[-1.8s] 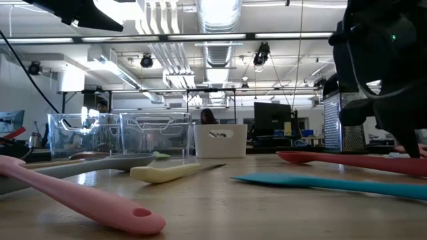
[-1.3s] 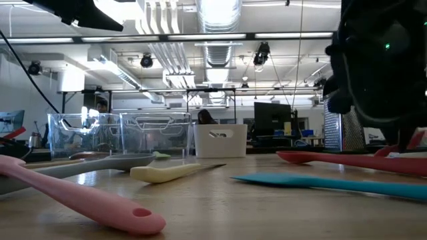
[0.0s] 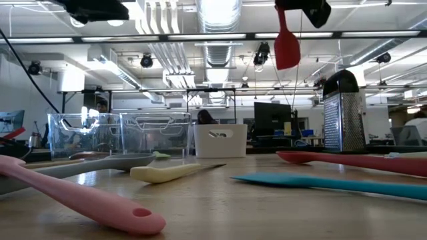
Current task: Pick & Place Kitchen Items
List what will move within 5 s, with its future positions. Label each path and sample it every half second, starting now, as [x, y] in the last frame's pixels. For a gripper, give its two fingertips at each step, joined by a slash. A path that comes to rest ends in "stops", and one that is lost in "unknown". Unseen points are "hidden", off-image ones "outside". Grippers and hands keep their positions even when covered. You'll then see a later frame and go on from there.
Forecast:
small red spatula: [286, 35] [258, 32] [243, 29] [242, 29] [243, 28] [221, 43] [191, 69] [177, 97] [162, 124] [159, 134] [160, 137]
robot's left gripper: [129, 16]/[129, 11] outside outside outside outside outside [194, 45]/[194, 44] [172, 84]/[173, 83] [162, 109]/[163, 107] [161, 121]/[163, 120] [163, 120]/[169, 115]
robot's right gripper: [276, 7]/[276, 8] [248, 0]/[248, 1] outside outside outside [270, 7]/[273, 15] [286, 48]/[289, 53] [283, 46]/[286, 51] [281, 44]/[284, 49] stops

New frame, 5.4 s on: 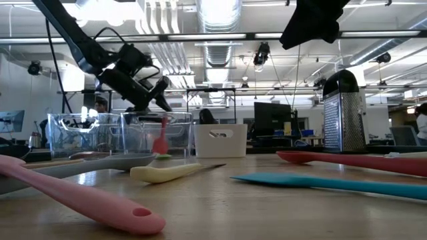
small red spatula: [161, 139] [165, 149] [163, 153] stops
red slotted spoon: [359, 162] [359, 162] [359, 162] [359, 162] [359, 162] [359, 162] [359, 162] [359, 162] [357, 161] [343, 141] [313, 96]
robot's left gripper: [163, 120]/[171, 112] [161, 102]/[168, 94] [154, 36]/[155, 24] outside outside [137, 20]/[128, 12] [144, 41]/[137, 35] [146, 46]/[139, 41] [146, 46]/[139, 41] [147, 49]/[140, 43] [146, 49]/[139, 39]
robot's right gripper: [281, 44]/[283, 48] [281, 43]/[284, 49] [280, 43]/[282, 47] [278, 42]/[281, 47] [279, 43]/[281, 47] [296, 55]/[299, 59] [308, 105]/[314, 110] [321, 145]/[331, 147] [329, 174]/[341, 170] [325, 172]/[327, 171] [266, 65]/[266, 66]

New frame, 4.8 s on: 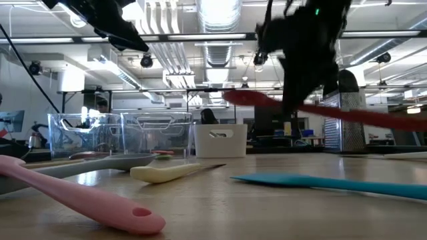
red slotted spoon: [326, 111] [295, 74] [264, 37] [234, 0] [231, 0] [224, 3] [215, 5] [215, 1] [217, 0] hidden [139, 76]
robot's left gripper: [146, 49]/[140, 42] [157, 24]/[145, 7] [187, 6]/outside [214, 22]/[210, 3] outside outside [227, 4]/outside outside outside outside [163, 63]/[166, 60]
robot's right gripper: [285, 113]/[287, 114] [237, 4]/[237, 5] outside outside outside outside outside outside outside outside [294, 35]/[297, 32]

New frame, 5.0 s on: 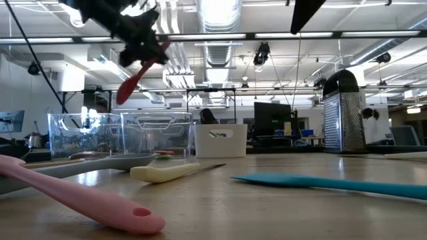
red slotted spoon: [139, 76] [110, 103] [104, 114] [96, 125] [89, 137] [84, 145] stops
robot's left gripper: [163, 63]/[166, 60] [133, 91]/[136, 90] [126, 108]/[130, 108] [119, 118]/[123, 119] [116, 128]/[120, 128] [119, 136]/[123, 137] [115, 125]/[126, 126] [125, 86]/[136, 80] [134, 44]/[138, 27] [129, 21]/[130, 2] outside
robot's right gripper: [294, 35]/[297, 32] [297, 48]/[300, 44] [296, 49]/[299, 45] [295, 48]/[299, 45] [295, 48]/[298, 45] [295, 48]/[298, 45] [295, 48]/[298, 45] [295, 48]/[298, 44] [294, 47]/[297, 44] [296, 47]/[299, 45] [270, 23]/[272, 26]

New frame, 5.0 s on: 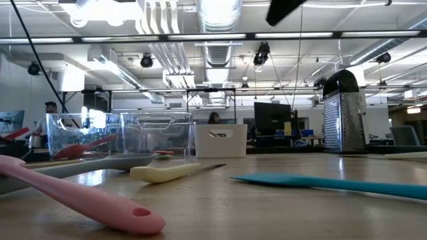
robot's left gripper: outside [94, 8]/outside [77, 22]/[57, 5] [65, 39]/[45, 29] [61, 41]/[40, 33] [61, 40]/[40, 32] [61, 40]/[40, 31] [67, 56]/[27, 44] [52, 80]/outside [56, 112]/outside [78, 161]/outside
robot's right gripper: [270, 23]/[272, 26] outside outside outside/[105, 4] [21, 68]/[72, 87] [41, 128]/[84, 134] [38, 141]/[81, 146] [242, 30]/[250, 37] [287, 24]/[293, 27] [299, 30]/[304, 32] [303, 35]/[308, 36]

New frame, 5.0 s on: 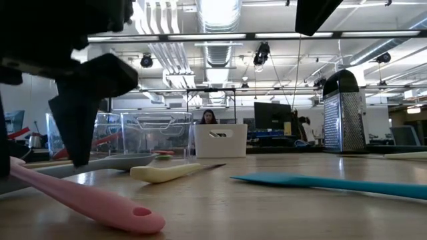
pink spatula: [73, 196] [78, 194] [90, 150] [84, 9] [139, 14] [160, 65] [165, 105] [154, 125] [156, 135] [162, 143] [167, 151]
robot's left gripper: [78, 161]/outside [61, 197]/outside [39, 184]/[28, 186] [129, 1]/outside [158, 8]/[159, 6] [171, 68]/[172, 66] [171, 108]/[172, 107] [156, 128]/[158, 127] [157, 135]/[158, 135] [161, 131]/[166, 127] [154, 105]/[160, 100]
robot's right gripper: [303, 35]/[308, 36] [303, 36]/[308, 37] [303, 36]/[307, 37] [304, 37]/[308, 38] [297, 39]/[302, 39] [299, 44]/[302, 43] [333, 76]/[336, 73] [347, 85]/[350, 81] [343, 80]/[346, 76] stops

